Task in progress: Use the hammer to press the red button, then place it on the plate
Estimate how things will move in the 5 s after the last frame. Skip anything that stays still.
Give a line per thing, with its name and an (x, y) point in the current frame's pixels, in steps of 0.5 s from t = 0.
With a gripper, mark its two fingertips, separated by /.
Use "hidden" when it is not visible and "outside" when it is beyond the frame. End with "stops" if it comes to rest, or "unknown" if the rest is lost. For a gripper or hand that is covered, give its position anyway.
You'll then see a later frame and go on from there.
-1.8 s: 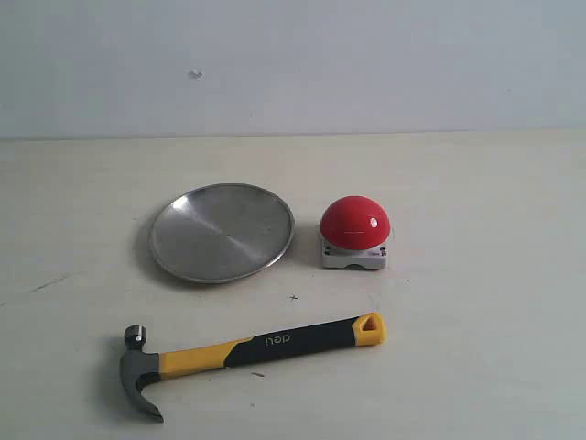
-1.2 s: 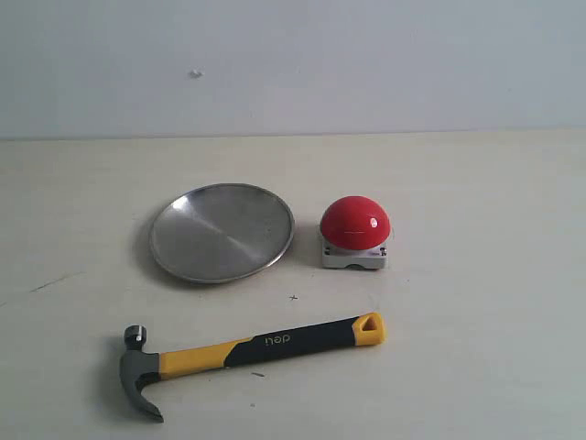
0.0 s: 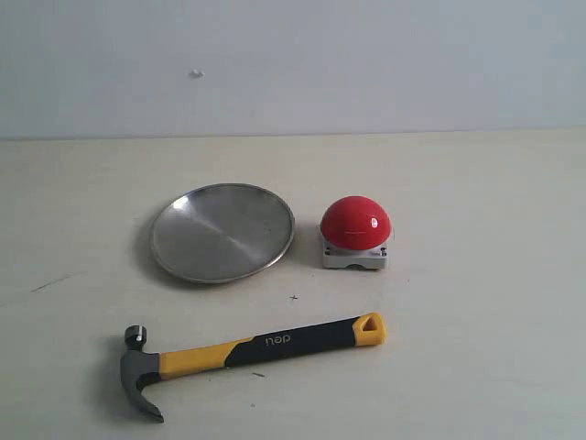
robot's right gripper: outside outside (431, 294)/(435, 281) (425, 260)/(426, 259) (422, 278)/(422, 278) (374, 289)/(378, 276) (289, 249)/(298, 231) (212, 297)/(220, 261) (210, 322)/(213, 277) (200, 386)/(195, 339) (185, 383)/(183, 338)

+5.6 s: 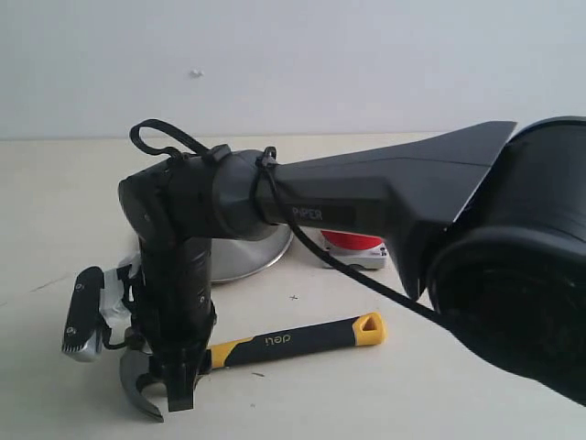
yellow and black claw hammer: (242, 354) (216, 323) (185, 288) (171, 252) (217, 214) (243, 190) (232, 199) (228, 203) (229, 201) (233, 201) (245, 216)
robot's right gripper: (186, 388)/(184, 344) (182, 373)/(185, 347) (150, 291)/(166, 269) (86, 199)/(113, 183) (178, 155)/(209, 146) (240, 107)/(268, 112) (241, 111)/(266, 116) (238, 114)/(263, 119) (241, 112)/(265, 117) (250, 106)/(274, 113) (255, 127)/(279, 134)

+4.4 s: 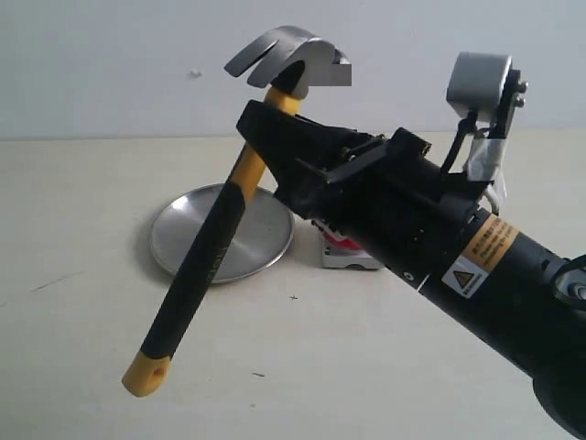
yellow and black claw hammer: (231, 198) (244, 215) (250, 216) (255, 223) (262, 232) (259, 232) (250, 224) stops
robot's left gripper: outside (64, 149)/(64, 150) (3, 239)/(3, 239) (174, 260)/(174, 261) (191, 268)/(191, 268) (199, 262)/(220, 306) (206, 277)/(228, 320) (234, 300)/(259, 341) (237, 307)/(263, 342) (244, 312)/(257, 329) (245, 313)/(256, 330)
robot's right gripper: (245, 110)/(269, 116) (253, 127)/(277, 133) (255, 132)/(281, 136) (256, 132)/(281, 138) (279, 142)/(303, 152) (265, 145)/(291, 155) (257, 137)/(283, 147) (257, 141)/(283, 151) (257, 142)/(283, 151) (257, 143)/(283, 152) (263, 146)/(289, 156)

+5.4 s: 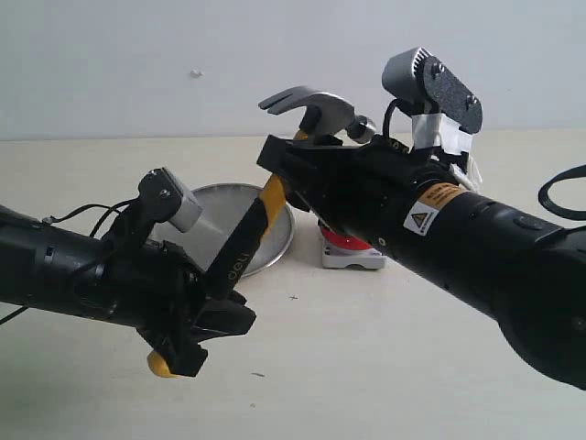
yellow and black claw hammer: (254, 225) (257, 229) (260, 233) (262, 233) (261, 229) (260, 228) (260, 227) (259, 227) (258, 227) (259, 219) (268, 206)
robot's left gripper: (244, 307)/(255, 324) (245, 302)/(255, 318) (244, 298)/(255, 314) (244, 298)/(255, 313) (245, 292)/(257, 307) (245, 292)/(257, 306) (245, 292)/(257, 305) (245, 292)/(257, 305) (245, 292)/(258, 305) (246, 288)/(259, 299) (220, 269)/(235, 279)
robot's right gripper: (265, 153)/(298, 167) (258, 201)/(308, 214) (277, 217)/(333, 230) (360, 251)/(400, 249) (572, 250)/(572, 250) outside (476, 319)/(476, 318) (476, 319)/(476, 319) (510, 288)/(510, 288) outside outside

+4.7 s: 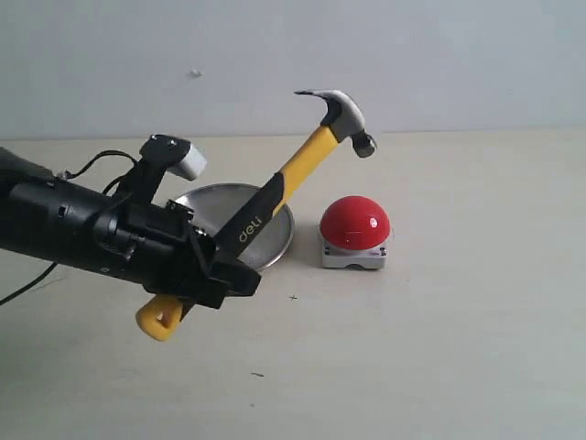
yellow and black claw hammer: (261, 210) (273, 203) (277, 217) (278, 199) (283, 197) (311, 198) (317, 201) (308, 207) (300, 211) (293, 214) (300, 205)
robot's left gripper: (247, 276)/(261, 286) (250, 266)/(266, 279) (251, 275)/(270, 290) (250, 256)/(268, 272) (242, 255)/(261, 269) (286, 256)/(305, 272) (271, 284)/(290, 302) (269, 275)/(287, 293) (259, 255)/(279, 270) (269, 269)/(290, 282) (280, 270)/(303, 279)

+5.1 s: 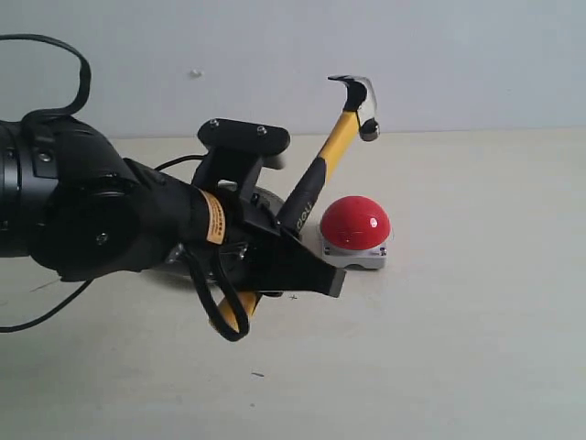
yellow and black claw hammer: (301, 203) (307, 187) (313, 170) (315, 192) (314, 192) (319, 118) (305, 164) (262, 132) (239, 144) (217, 156) (202, 167)
robot's left gripper: (291, 266)/(314, 274) (292, 269)/(316, 277) (300, 238)/(325, 245) (306, 257)/(331, 265) (299, 276)/(323, 286) (305, 215)/(329, 224) (301, 158)/(327, 164) (246, 218)/(269, 220) (216, 208)/(238, 205) (218, 232)/(237, 229) (234, 216)/(246, 206)

